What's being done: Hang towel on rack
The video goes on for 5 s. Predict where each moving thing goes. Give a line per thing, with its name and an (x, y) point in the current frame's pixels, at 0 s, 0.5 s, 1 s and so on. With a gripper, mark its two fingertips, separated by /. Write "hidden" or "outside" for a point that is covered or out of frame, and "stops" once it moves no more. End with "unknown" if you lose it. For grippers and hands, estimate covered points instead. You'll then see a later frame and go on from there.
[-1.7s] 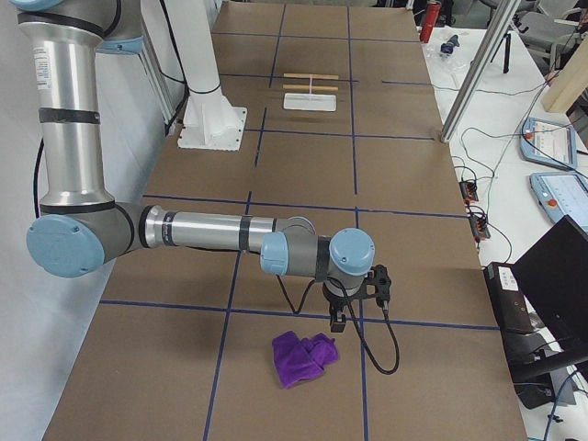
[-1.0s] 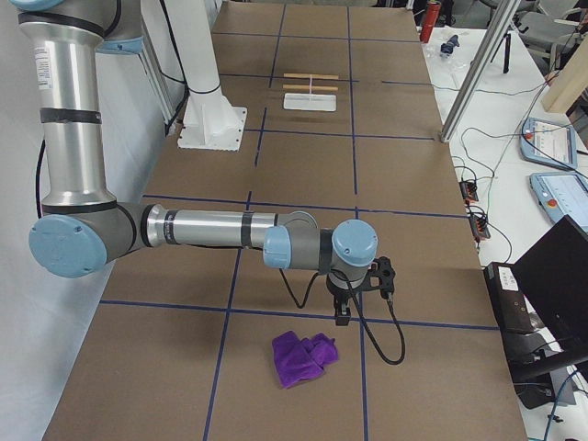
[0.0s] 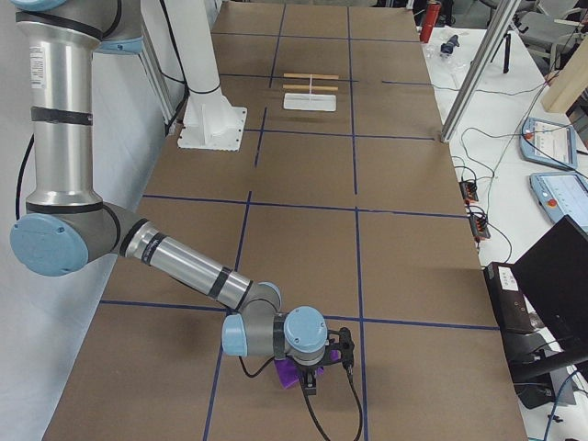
purple towel: (303, 357) (305, 357) (306, 356) (308, 356) (347, 309) (387, 259) (383, 202) (380, 144) (373, 111) (361, 101) (355, 96)
right gripper: (310, 394)/(310, 385) (310, 388)/(310, 380) (310, 381)/(310, 376) (310, 375)/(310, 371) (349, 317)/(350, 313) (390, 255)/(391, 253) (382, 196)/(384, 194) (374, 137)/(377, 135) (365, 104)/(367, 102) (354, 94)/(356, 92) (348, 90)/(350, 88)
left gripper: outside outside outside outside outside outside outside (367, 9)/(371, 8) (362, 21)/(367, 20) (352, 42)/(358, 42) (350, 56)/(356, 54)

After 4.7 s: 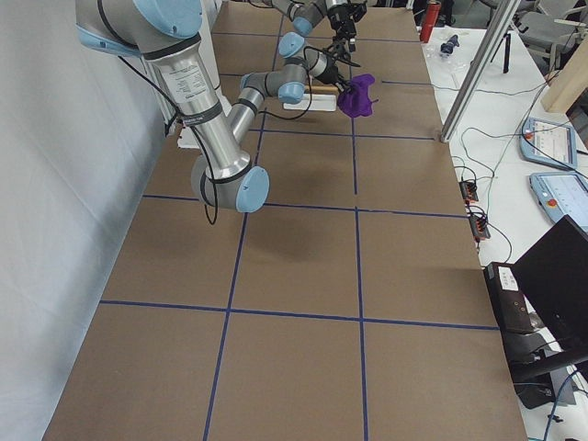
purple towel: (356, 96) (354, 95) (352, 94) (349, 93) (349, 92) (347, 92) (344, 91) (341, 87) (334, 81) (326, 77) (320, 74)
right gripper: (350, 90)/(352, 88) (347, 89)/(349, 87) (345, 88)/(346, 86) (342, 87)/(344, 86) (342, 87)/(344, 85) (343, 92)/(346, 90) (345, 100)/(348, 97) (351, 112)/(355, 109) (358, 132)/(363, 129) (364, 152)/(369, 149) (368, 166)/(373, 163)
left gripper: (348, 51)/(355, 51) (351, 58)/(357, 57) (353, 65)/(359, 64) (355, 72)/(362, 70) (356, 72)/(359, 71) (353, 68)/(356, 67) (348, 61)/(351, 60) (343, 53)/(345, 53) (333, 50)/(336, 50) (324, 48)/(326, 47) (316, 47)/(319, 46)

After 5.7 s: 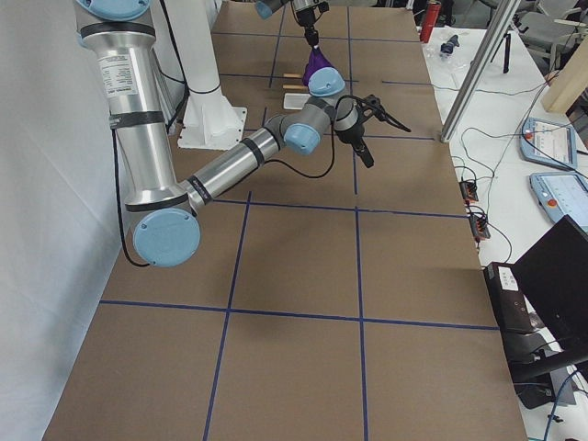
right gripper: (367, 167)/(372, 164) (365, 183)/(370, 180) (361, 207)/(367, 204) (354, 250)/(358, 247) (346, 292)/(350, 289) (342, 308)/(346, 304) (342, 303)/(345, 299) (337, 312)/(339, 308) (333, 323)/(334, 318) (328, 331)/(329, 326) (325, 335)/(325, 331)

